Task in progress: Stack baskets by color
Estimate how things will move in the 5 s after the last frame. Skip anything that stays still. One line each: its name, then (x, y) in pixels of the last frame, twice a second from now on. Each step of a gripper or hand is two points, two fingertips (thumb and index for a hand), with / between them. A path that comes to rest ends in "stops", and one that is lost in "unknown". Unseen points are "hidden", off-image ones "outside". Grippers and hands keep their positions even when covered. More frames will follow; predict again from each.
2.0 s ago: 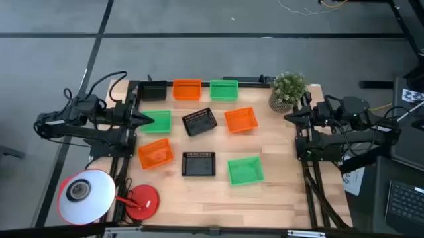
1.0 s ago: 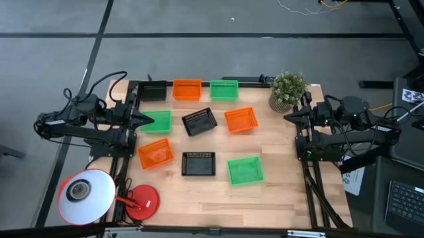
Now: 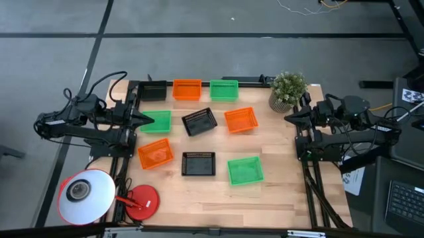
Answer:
robot's left gripper: (155, 121)/(155, 121) (155, 117)/(155, 117) (152, 112)/(152, 112) (146, 102)/(146, 102) (156, 102)/(156, 102) (158, 102)/(158, 102) (159, 103)/(159, 103) (164, 95)/(164, 95) (163, 109)/(163, 109) (169, 106)/(169, 110) (163, 107)/(164, 111)
robot's right gripper: (285, 120)/(284, 119) (292, 119)/(291, 119) (300, 140)/(299, 140) (296, 136)/(296, 135) (271, 139)/(271, 138) (280, 146)/(280, 146) (281, 146)/(280, 145) (270, 138)/(269, 138) (263, 129)/(262, 128) (257, 133)/(256, 132) (254, 135)/(254, 134)

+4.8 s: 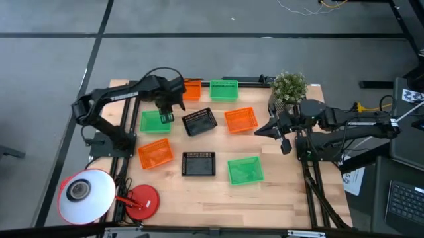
green plastic basket: (156, 122) (156, 122) (156, 122) (156, 122) (156, 122) (157, 123) (159, 124) (172, 113) (202, 88) (219, 77) (219, 81)
black plastic basket: (199, 122) (199, 122) (199, 122) (199, 122) (199, 122) (199, 122) (199, 122) (203, 120) (209, 118) stops
robot's left gripper: (166, 106)/(167, 110) (160, 107)/(161, 111) (160, 106)/(162, 110) (160, 107)/(163, 111) (161, 110)/(162, 114) (162, 111)/(163, 115) (164, 113)/(165, 115) (173, 106)/(173, 106) (201, 67)/(201, 67) (230, 63)/(230, 63) (226, 70)/(226, 70)
robot's right gripper: (255, 134)/(255, 134) (249, 137)/(249, 136) (245, 139)/(245, 139) (245, 139)/(244, 139) (245, 139)/(244, 139) (245, 139)/(245, 139) (248, 142)/(247, 142) stops

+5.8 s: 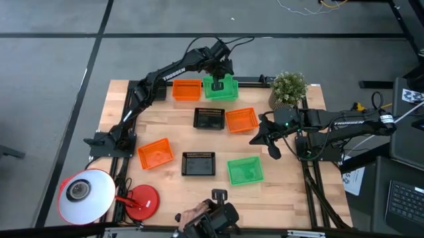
hand on the left: (203, 213)/(207, 203) (207, 212)/(210, 201) (210, 210)/(212, 199) (214, 209)/(215, 197) (214, 207)/(214, 196) outside outside outside outside outside outside
robot's left gripper: (225, 75)/(225, 75) (225, 73)/(225, 75) (232, 61)/(232, 63) (229, 70)/(229, 72) (230, 71)/(230, 73) (223, 63)/(223, 65) (193, 87)/(194, 89) (157, 97)/(158, 100) (158, 111)/(159, 113) (157, 117)/(158, 119) (161, 121)/(162, 123)
robot's right gripper: (250, 144)/(250, 143) (251, 144)/(251, 144) (251, 144)/(251, 144) (251, 145)/(251, 144) (251, 145)/(251, 144) (251, 145)/(251, 144) (251, 144)/(250, 144) (243, 150)/(243, 149) (244, 161)/(244, 161) (242, 165)/(241, 160) (243, 166)/(242, 161)

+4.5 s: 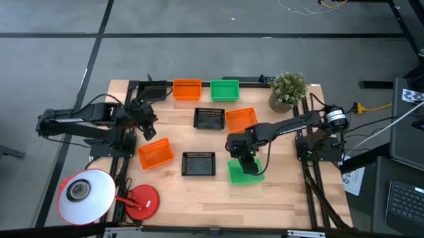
green plastic basket: (246, 171) (245, 174) (240, 158) (228, 121) (216, 83) (217, 77) (221, 79) (223, 81) (224, 84) (225, 87) (225, 88)
robot's left gripper: (157, 117)/(158, 119) (161, 121)/(162, 123) (169, 128)/(170, 130) stops
robot's right gripper: (242, 165)/(241, 160) (243, 166)/(242, 161) (243, 163)/(243, 161) (242, 151)/(242, 151) (222, 74)/(222, 74) (217, 32)/(217, 32) (216, 66)/(216, 66) (226, 73)/(226, 73) (227, 77)/(227, 77) (227, 78)/(227, 76) (223, 78)/(223, 74)

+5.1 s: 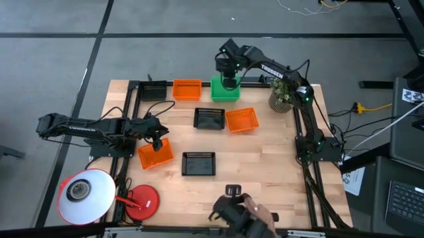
orange plastic basket: (242, 120) (242, 120) (242, 120) (242, 120) (242, 120) (242, 120) (242, 120) (242, 120) (244, 119) (234, 106) (208, 76)
hand on the right: (244, 208)/(246, 197) (237, 217)/(241, 205) (240, 223)/(246, 212) outside outside outside outside outside outside outside outside
robot's right gripper: (224, 75)/(224, 71) (223, 74)/(223, 72) (226, 66)/(226, 64) (237, 105)/(237, 103) (245, 128)/(245, 127) (250, 136)/(250, 134) (249, 134)/(249, 127) (243, 135)/(242, 128) (244, 132)/(244, 130) (241, 127)/(241, 126) (202, 84)/(202, 84)

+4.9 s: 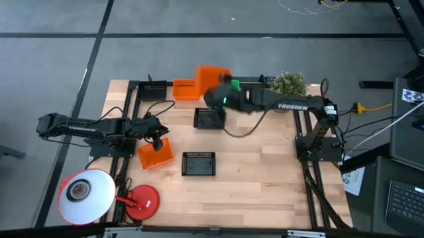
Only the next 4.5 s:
orange plastic basket: (213, 81) (189, 56) (186, 75) (186, 81) (187, 87) stops
robot's left gripper: (169, 129)/(170, 131) (169, 129)/(170, 131) (169, 129)/(170, 131) (169, 129)/(170, 131) (169, 129)/(170, 131) (169, 129)/(170, 131) (169, 129)/(170, 131) (169, 129)/(170, 131) (158, 140)/(159, 142) (156, 145)/(157, 148)
robot's right gripper: (211, 94)/(211, 94) (185, 69)/(185, 69) (186, 86)/(186, 86) (190, 91)/(190, 91) (190, 92)/(190, 90) (190, 94)/(191, 89) (226, 114)/(227, 109) (242, 137)/(242, 132) (243, 146)/(244, 142) (251, 146)/(251, 142)

